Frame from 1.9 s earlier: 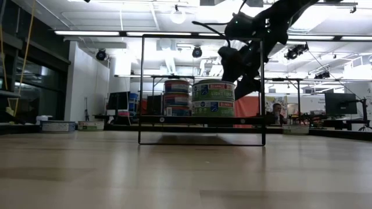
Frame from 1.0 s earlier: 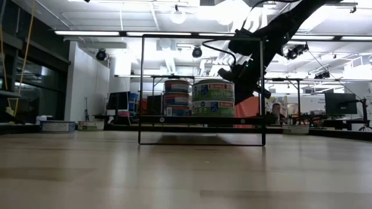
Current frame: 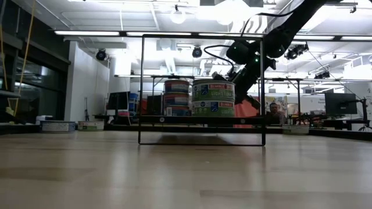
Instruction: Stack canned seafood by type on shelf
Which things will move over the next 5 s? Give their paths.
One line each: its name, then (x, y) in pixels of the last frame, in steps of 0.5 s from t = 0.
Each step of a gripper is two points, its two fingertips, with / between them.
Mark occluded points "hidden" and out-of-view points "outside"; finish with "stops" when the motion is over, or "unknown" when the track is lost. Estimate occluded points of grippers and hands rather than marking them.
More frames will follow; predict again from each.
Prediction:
blue tuna can: (58, 126) (58, 126) (58, 126) (58, 126) (63, 127) (76, 129) (40, 134) (40, 143) (193, 152) (255, 151) (250, 149)
robot's left gripper: outside outside (95, 70)/(95, 70) (79, 106)/(79, 106) (61, 119)/(61, 119) (81, 125)/(81, 125) (27, 119)/(27, 119) outside (162, 130)/(162, 130) (236, 85)/(236, 85) (207, 96)/(207, 96)
robot's right gripper: (220, 110)/(220, 110) (233, 87)/(233, 87) (241, 46)/(241, 46) (242, 31)/(242, 31) (242, 28)/(242, 28) (240, 4)/(240, 4) outside outside outside outside (334, 137)/(334, 137)

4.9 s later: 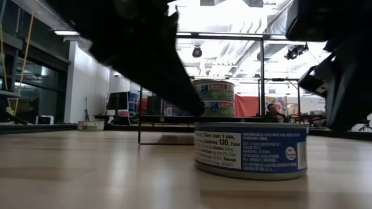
blue tuna can: (251, 151) (245, 142) (236, 133) (213, 126) (189, 119) (170, 114) (168, 114) (184, 111) (221, 104) (265, 95) hidden
robot's left gripper: (201, 103)/(201, 103) (212, 106)/(212, 106) (186, 133)/(186, 133) (171, 148)/(171, 148) (110, 97)/(110, 97) (103, 86)/(103, 86) (41, 20)/(41, 20) outside outside outside outside
robot's right gripper: (342, 133)/(342, 133) (314, 160)/(314, 160) (286, 112)/(286, 112) (235, 53)/(235, 53) outside (195, 47)/(197, 67) (163, 65)/(189, 83) (158, 109)/(180, 116) (353, 73)/(342, 77) (319, 74)/(329, 76) (245, 74)/(249, 81)

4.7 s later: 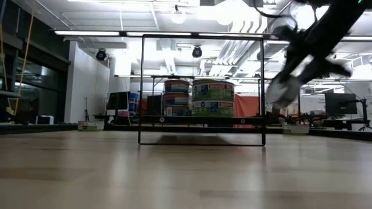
robot's left gripper: outside outside outside outside outside outside outside outside outside (122, 1)/(122, 1) (133, 1)/(133, 1)
robot's right gripper: (286, 82)/(294, 86) (238, 70)/(241, 79) (215, 82)/(218, 90) (206, 88)/(211, 100) (206, 88)/(212, 101) (203, 80)/(214, 105) (203, 81)/(216, 106) (200, 81)/(218, 101) (205, 84)/(226, 102) (216, 78)/(235, 93) (246, 95)/(259, 100)

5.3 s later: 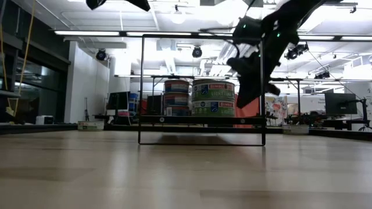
green and white tuna can: hidden hidden hidden hidden hidden hidden (187, 149) (207, 149) (211, 148) (200, 135) (182, 118)
black wire shelf: (202, 91) (202, 91) (202, 91) (202, 91) (200, 90) (196, 90) (193, 90) stops
robot's left gripper: (149, 4)/(149, 4) (147, 4)/(147, 4) (136, 3)/(136, 3) (83, 1)/(83, 1) outside outside (89, 132)/(89, 132) (191, 84)/(191, 84) (163, 121)/(163, 121) (164, 123)/(164, 123) (149, 137)/(149, 137)
robot's right gripper: (239, 106)/(240, 106) (231, 111)/(231, 111) (222, 107)/(222, 107) (227, 86)/(227, 86) (265, 62)/(265, 62) (337, 104)/(337, 104) (364, 94)/(364, 94) (307, 160)/(307, 160) (276, 168)/(276, 168) (248, 135)/(248, 135) (208, 75)/(208, 75)

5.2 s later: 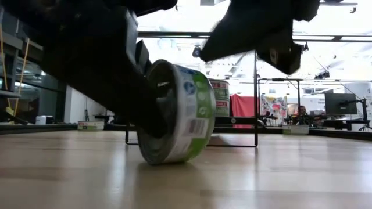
green and white tuna can: (177, 112) (163, 116) (166, 113) (163, 113) (162, 113) (174, 113) (214, 108) (337, 82) (279, 67) (228, 63) (212, 67)
robot's left gripper: (158, 126)/(158, 126) (205, 75)/(205, 75) outside (61, 56)/(61, 56) (111, 87)/(111, 87) (122, 85)/(122, 85) (112, 88)/(112, 88) (91, 62)/(91, 62) (98, 45)/(98, 45) (117, 25)/(117, 25) (120, 20)/(120, 20)
robot's right gripper: (204, 66)/(204, 66) (234, 25)/(234, 25) outside outside (144, 29)/(174, 66) (147, 87)/(184, 107) (178, 107)/(191, 110) outside (279, 63)/(288, 69) (226, 48)/(231, 59) (211, 63)/(216, 73)

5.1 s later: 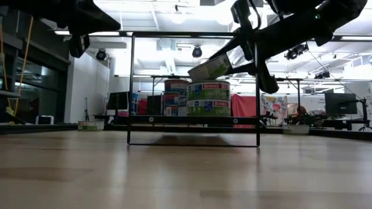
green and white tuna can: (210, 69) (208, 69) (212, 71) (209, 70) (209, 72) (209, 73) (209, 73) (203, 76) stops
green Bumble Bee tuna can: (209, 90) (209, 90) (209, 90) (209, 90) (209, 91) (209, 91) (209, 91) (203, 93) stops
robot's left gripper: (120, 21)/(120, 21) (116, 32)/(116, 32) (116, 32)/(116, 32) (116, 32)/(116, 32) (116, 32)/(116, 32) (119, 15)/(119, 15) outside (129, 2)/(129, 2) (129, 5)/(129, 5) (129, 8)/(129, 8) (122, 30)/(122, 30)
robot's right gripper: (210, 64)/(215, 74) (204, 53)/(215, 80) (206, 58)/(218, 84) (207, 58)/(224, 80) (211, 58)/(228, 79) (217, 47)/(232, 65) (258, 67)/(265, 72) (241, 104)/(241, 104) (255, 96)/(255, 96) (231, 102)/(231, 102) (222, 110)/(222, 110)

